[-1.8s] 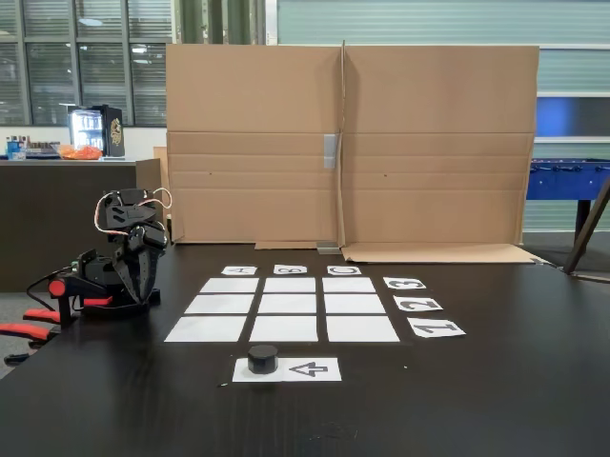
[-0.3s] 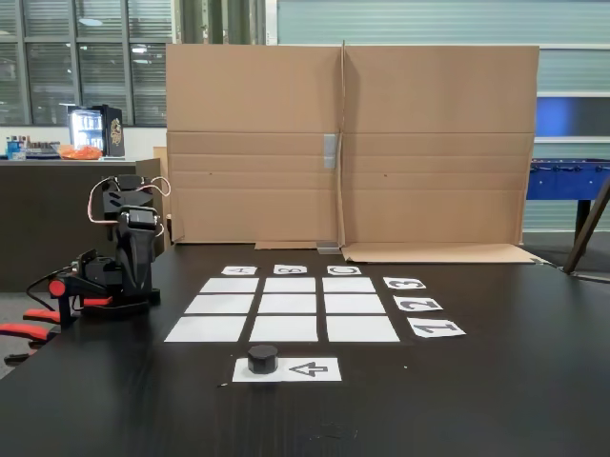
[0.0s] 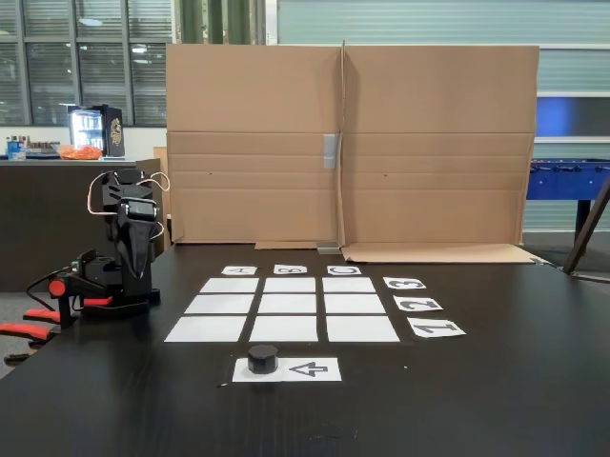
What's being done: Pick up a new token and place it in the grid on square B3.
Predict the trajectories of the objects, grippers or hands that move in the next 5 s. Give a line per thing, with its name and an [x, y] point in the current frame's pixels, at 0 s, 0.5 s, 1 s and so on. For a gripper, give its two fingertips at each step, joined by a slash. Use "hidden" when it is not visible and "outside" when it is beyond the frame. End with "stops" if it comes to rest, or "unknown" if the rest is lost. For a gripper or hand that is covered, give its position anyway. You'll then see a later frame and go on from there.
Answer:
black cylindrical token: [263, 359] [263, 359] [263, 359] [263, 359] [263, 359] [263, 359] [263, 359] [263, 359] [263, 359] [260, 358] [249, 353]
black robot gripper: [136, 278]/[139, 280] [144, 248]/[148, 250] [147, 245]/[150, 247] [163, 261]/[167, 263] [185, 278]/[190, 280] [210, 296]/[218, 297] [235, 313]/[246, 315] [240, 327]/[262, 331] [239, 339]/[276, 348] [238, 351]/[282, 361] [238, 357]/[260, 364]

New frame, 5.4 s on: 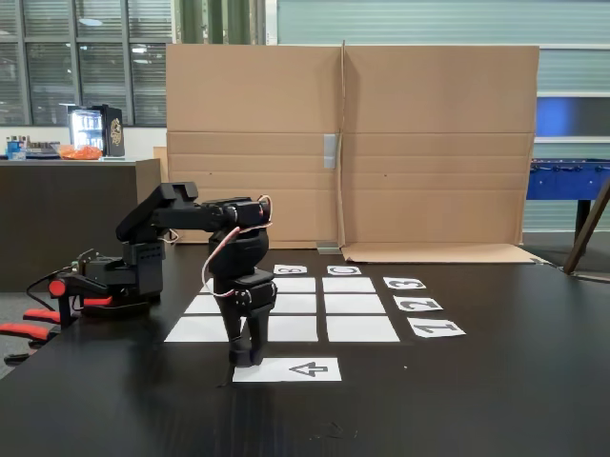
black cylindrical token: [245, 352] [244, 301] [262, 272] [280, 257] [289, 248] [294, 248] [291, 260] [292, 280] stops
black robot gripper: [235, 357]/[257, 364] [235, 305]/[257, 309] [252, 277]/[276, 279] [270, 260]/[294, 260] [278, 251]/[303, 250] [281, 248]/[306, 248] [280, 261]/[302, 260] [280, 282]/[302, 283] [280, 283]/[316, 276] [279, 268]/[330, 251] [284, 241]/[335, 215]

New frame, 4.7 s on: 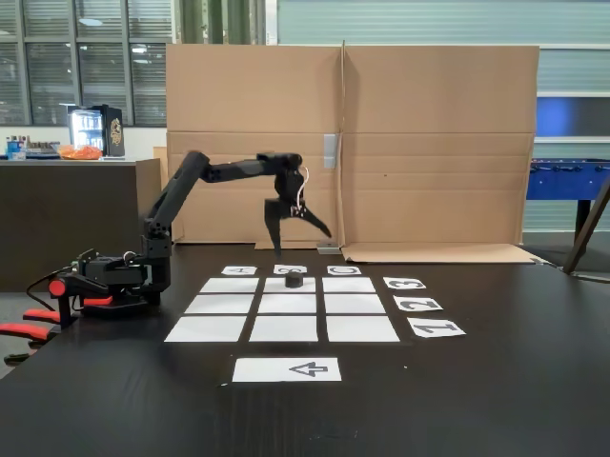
black robot gripper: [278, 258]/[331, 237] [288, 229]/[338, 201] [279, 212]/[332, 171] [240, 220]/[291, 168] [173, 244]/[212, 188] [153, 277]/[183, 232] [143, 295]/[170, 255] [139, 302]/[168, 264] [137, 301]/[142, 300] stops

